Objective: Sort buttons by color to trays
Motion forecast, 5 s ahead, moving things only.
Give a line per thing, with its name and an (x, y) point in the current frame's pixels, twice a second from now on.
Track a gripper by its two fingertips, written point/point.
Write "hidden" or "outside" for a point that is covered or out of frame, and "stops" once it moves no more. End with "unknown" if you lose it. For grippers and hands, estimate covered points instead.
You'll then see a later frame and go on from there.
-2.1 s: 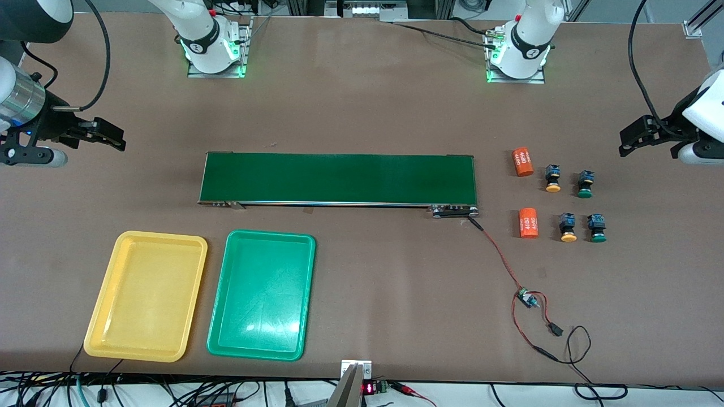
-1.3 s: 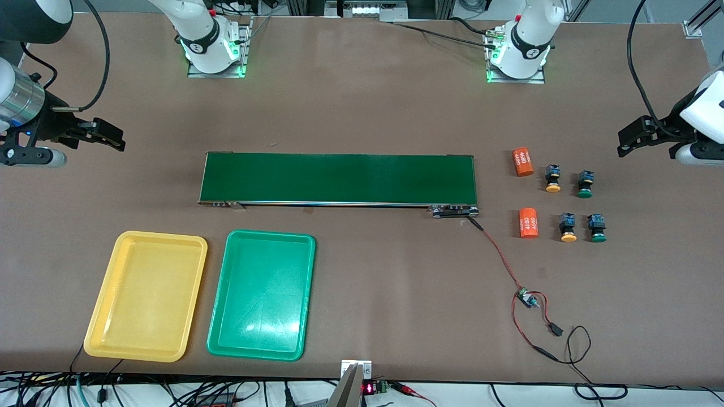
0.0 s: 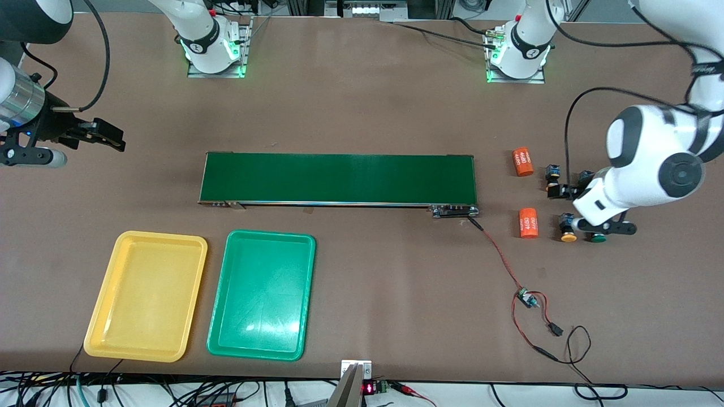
orange cylinder: (528, 223) (528, 223) (528, 223) (535, 225) (531, 219) (499, 201) (467, 184) (457, 181) (453, 179) (446, 175) (438, 171)
robot's left gripper: (552, 195)/(586, 198) (524, 218)/(553, 222) (515, 224)/(539, 227) (523, 228)/(539, 231) (524, 217)/(541, 225) (483, 187)/(493, 200) (461, 178)/(465, 194) (454, 176)/(456, 192) (454, 172)/(456, 195) (467, 170)/(472, 200) (519, 184)/(535, 214)

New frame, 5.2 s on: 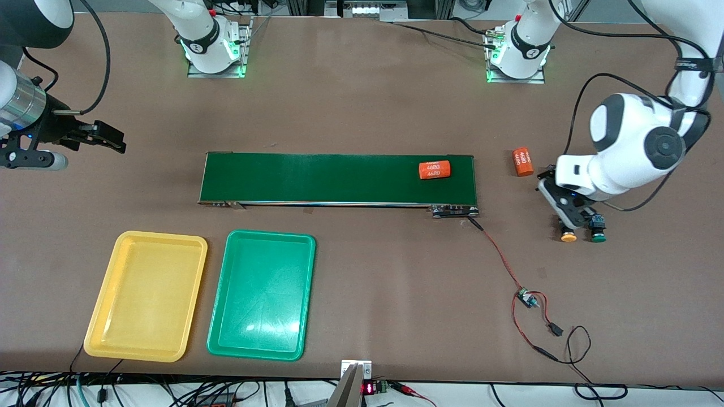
orange cylinder: (434, 170) (428, 170) (422, 171) (415, 171) (409, 171) (402, 171) (395, 171) (387, 171) (380, 171) (373, 171) (366, 171)
yellow push button: (568, 227) (568, 227) (568, 227) (568, 227) (568, 227) (567, 227) (558, 220) (514, 205) (462, 187) (440, 177) (439, 178)
robot's left gripper: (539, 190)/(561, 217) (554, 194)/(586, 206) (594, 210)/(628, 214) (571, 218)/(601, 218) (554, 224)/(583, 225) (552, 224)/(571, 224) (556, 217)/(567, 218) (506, 195)/(516, 198) (456, 176)/(466, 178) (442, 169)/(456, 172) (457, 172)/(488, 177)

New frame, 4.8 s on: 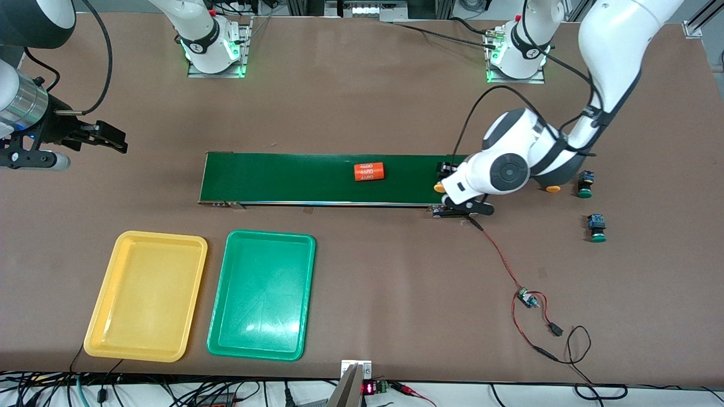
orange cylinder: (369, 171) (363, 171) (356, 171) (349, 171) (342, 171) (335, 171) (328, 171) (322, 171) (315, 171) (309, 171) (302, 171)
yellow push button: (442, 177) (435, 179) (429, 179) (422, 179) (415, 179) (408, 179) (402, 179) (395, 179) (388, 179) (382, 179) (375, 179)
yellow push button: (553, 179) hidden (553, 179) (553, 179) (553, 179) (551, 178) (539, 175) (501, 170) (444, 166) (445, 172) (446, 178)
robot's left gripper: (444, 169)/(471, 175) (483, 175)/(517, 177) (545, 180)/(579, 178) (548, 173)/(580, 174) (539, 169)/(566, 171) (544, 169)/(554, 170) (554, 171)/(566, 173) (497, 162)/(509, 163) (447, 160)/(458, 162) (449, 165)/(462, 167) (450, 169)/(481, 172)
robot's right gripper: (81, 147)/(123, 149) (81, 147)/(124, 149) (82, 147)/(124, 149) (83, 147)/(126, 149) (108, 153)/(148, 154) (161, 160)/(197, 162) (220, 140)/(255, 145) (253, 133)/(287, 134) (250, 137)/(284, 135) (243, 144)/(277, 143) (250, 144)/(284, 143)

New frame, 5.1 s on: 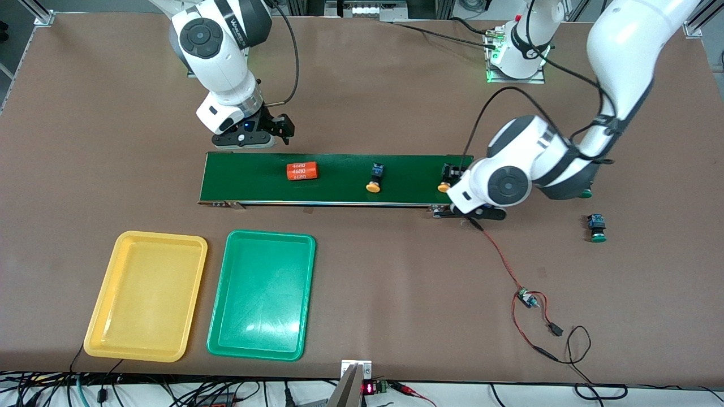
orange cylinder: (301, 171) (294, 171) (288, 171) (281, 171) (275, 171) (268, 170) (261, 170) (254, 170) (247, 170) (240, 170) hidden
orange cylinder: hidden hidden (523, 162) (523, 162) (523, 162) (524, 164) (528, 170) (528, 179) (474, 168) (456, 166) (453, 170)
yellow push button: (374, 179) (368, 179) (361, 179) (354, 179) (347, 179) (340, 179) (334, 179) (326, 179) (318, 178) (309, 178) (273, 186)
yellow push button: (446, 179) (439, 179) (433, 179) (426, 179) (419, 179) (412, 179) (405, 179) (398, 179) (391, 179) (383, 179) (377, 179)
robot's left gripper: (456, 170)/(488, 174) (498, 178)/(536, 177) (548, 186)/(585, 188) (543, 171)/(576, 176) (513, 154)/(542, 158) (512, 156)/(537, 158) (520, 166)/(534, 167) (520, 172)/(535, 179) (471, 157)/(482, 169) (460, 158)/(467, 172) (456, 164)/(460, 178)
robot's right gripper: (252, 144)/(285, 143) (264, 142)/(297, 141) (282, 144)/(314, 145) (290, 151)/(322, 152) (301, 159)/(332, 161) (306, 162)/(337, 164) (306, 167)/(337, 170) (306, 168)/(337, 170) (305, 169)/(335, 172) (305, 181)/(317, 181) (276, 191)/(287, 192)

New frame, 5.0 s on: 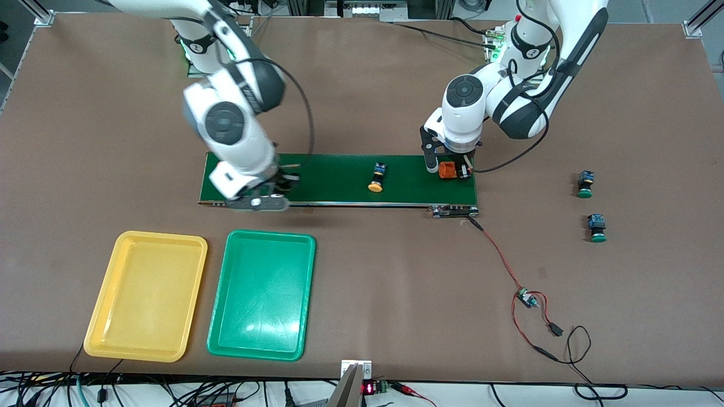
orange cylinder: hidden (227, 168) (219, 168) (213, 168) (207, 168) (189, 178) (170, 188) hidden (164, 187) stops
orange cylinder: (453, 170) (448, 175) (442, 176) (435, 175) (429, 175) (423, 175) (415, 175) (409, 175) (403, 175) (396, 175) (390, 175)
yellow push button: (273, 187) (185, 206) (123, 235) (122, 256) (134, 263) (142, 267) stops
yellow push button: (377, 179) (370, 177) (363, 177) (356, 177) (350, 177) (344, 177) (337, 177) (331, 177) (324, 177) (317, 177) (311, 177)
green push button: (596, 227) (596, 227) (596, 227) (596, 227) (596, 227) (596, 227) (596, 227) (596, 227) (590, 227) (543, 215) (489, 197)
robot's left gripper: (456, 164)/(460, 178) (455, 162)/(460, 186) (484, 169)/(498, 196) (551, 186)/(578, 209) (601, 194)/(637, 208) (606, 214)/(642, 221) (597, 222)/(630, 226) (585, 223)/(612, 225) (585, 224)/(597, 225) (543, 210)/(555, 212) (474, 189)/(486, 192)
robot's right gripper: (274, 191)/(286, 192) (180, 204)/(192, 203) (116, 239)/(129, 237) (114, 264)/(127, 261) (128, 268)/(140, 265) (124, 270)/(150, 263) (119, 259)/(155, 252) (164, 210)/(200, 209) (209, 180)/(244, 182) (256, 168)/(289, 172) (271, 172)/(303, 176)

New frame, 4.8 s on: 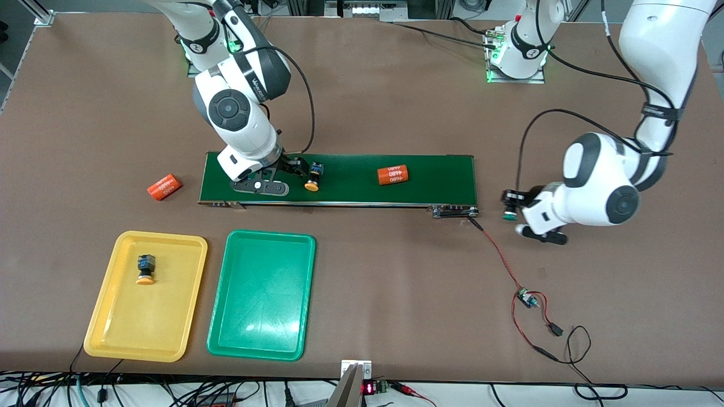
orange cylinder: (393, 175) (386, 175) (380, 175) (373, 175) (367, 175) (360, 175) (354, 175) (348, 175) (342, 175) (336, 175) (331, 175)
yellow push button: (313, 177) (308, 177) (302, 177) (295, 176) (278, 182) (256, 190) (199, 213) (164, 233) (159, 251) (162, 266) (171, 275)
green push button: (510, 206) (460, 185) (444, 177) (439, 177) (432, 177) (426, 177) (420, 177) (414, 177) (408, 177) (402, 177) (397, 177)
green push button: hidden (585, 184) (585, 184) hidden hidden (585, 184) (585, 184) (574, 183) (548, 180) (509, 179) (471, 179)
robot's left gripper: (503, 198)/(515, 201) (448, 177)/(460, 180) (439, 170)/(457, 174) (471, 174)/(501, 177) (558, 189)/(588, 186) (581, 178)/(614, 179) (572, 176)/(597, 179) (581, 178)/(591, 179) (558, 171)/(569, 173) (489, 161)/(499, 162) (457, 173)/(467, 175)
robot's right gripper: (266, 172)/(298, 176) (276, 173)/(308, 175) (278, 175)/(308, 176) (280, 180)/(308, 181) (283, 187)/(294, 188) (249, 196)/(261, 196) (185, 218)/(198, 217) (157, 243)/(170, 240) (147, 266)/(159, 264) (153, 270)/(165, 267) (150, 274)/(173, 268)

